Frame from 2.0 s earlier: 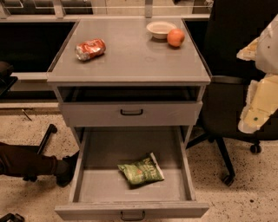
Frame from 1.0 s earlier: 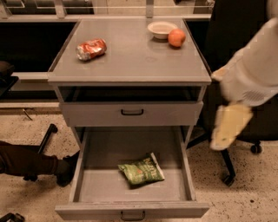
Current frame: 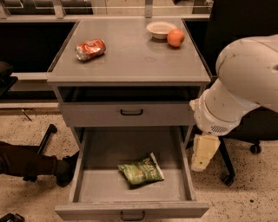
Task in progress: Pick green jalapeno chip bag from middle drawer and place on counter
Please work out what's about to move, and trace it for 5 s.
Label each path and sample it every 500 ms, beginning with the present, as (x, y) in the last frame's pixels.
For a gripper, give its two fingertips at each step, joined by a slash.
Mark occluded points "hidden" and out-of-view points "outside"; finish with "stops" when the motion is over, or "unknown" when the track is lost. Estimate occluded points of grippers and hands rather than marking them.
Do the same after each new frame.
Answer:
robot gripper: (196, 169)/(191, 103) (176, 168)/(172, 113) (162, 171)/(159, 121) (160, 172)/(158, 123) (155, 175)/(155, 129) (149, 178)/(149, 133) (146, 180)/(146, 137) (141, 186)/(142, 146) (139, 187)/(141, 148) (138, 188)/(141, 152) (137, 189)/(140, 155)

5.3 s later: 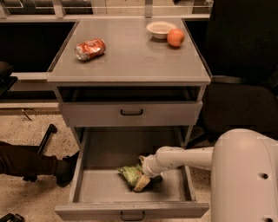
green jalapeno chip bag: (140, 173) (138, 172) (141, 166) (146, 158) (147, 149) (147, 136) (149, 118) (149, 115) (147, 103) (145, 87) (144, 75)
robot gripper: (136, 190)/(140, 157) (136, 182)/(139, 162) (139, 173)/(141, 158) (144, 165)/(146, 150) (145, 156)/(148, 141) (145, 143)/(147, 127) (147, 127)/(150, 109) (146, 124)/(149, 107) (144, 112)/(147, 95) (141, 97)/(144, 78) (139, 85)/(142, 67)

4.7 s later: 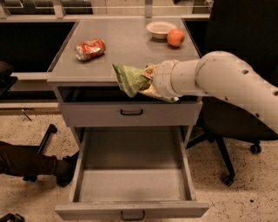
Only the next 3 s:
green jalapeno chip bag: (144, 82) (143, 71) (142, 61) (140, 60) (135, 61) (132, 62) (132, 62)
robot gripper: (140, 91)/(143, 73) (139, 81)/(142, 64) (139, 71)/(141, 54) (137, 70)/(138, 54) (133, 70)/(134, 55) stops

